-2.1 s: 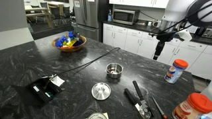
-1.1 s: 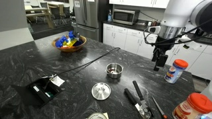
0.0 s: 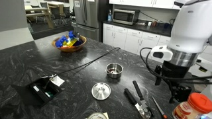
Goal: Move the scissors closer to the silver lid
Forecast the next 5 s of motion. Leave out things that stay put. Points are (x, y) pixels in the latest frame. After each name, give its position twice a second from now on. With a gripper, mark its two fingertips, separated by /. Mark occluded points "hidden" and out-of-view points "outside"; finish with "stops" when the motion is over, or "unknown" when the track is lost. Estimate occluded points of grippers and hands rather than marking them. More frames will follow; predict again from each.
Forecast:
black two-finger gripper: (157, 85)/(171, 102) (159, 95)/(181, 115) (163, 101)/(187, 118) outside outside outside outside outside outside outside outside

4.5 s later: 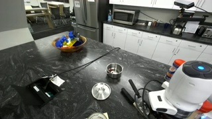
orange-handled scissors: hidden hidden hidden (158, 114) (151, 102) (139, 93) (123, 87) (108, 82) (98, 84) (91, 85) (87, 84)
black two-finger gripper: outside outside outside (149, 109)/(151, 111) (141, 95)/(144, 97) (129, 85)/(131, 87) (114, 79)/(116, 82) (100, 80)/(102, 82) (91, 83)/(92, 85) (83, 84)/(85, 86) (80, 84)/(81, 86)

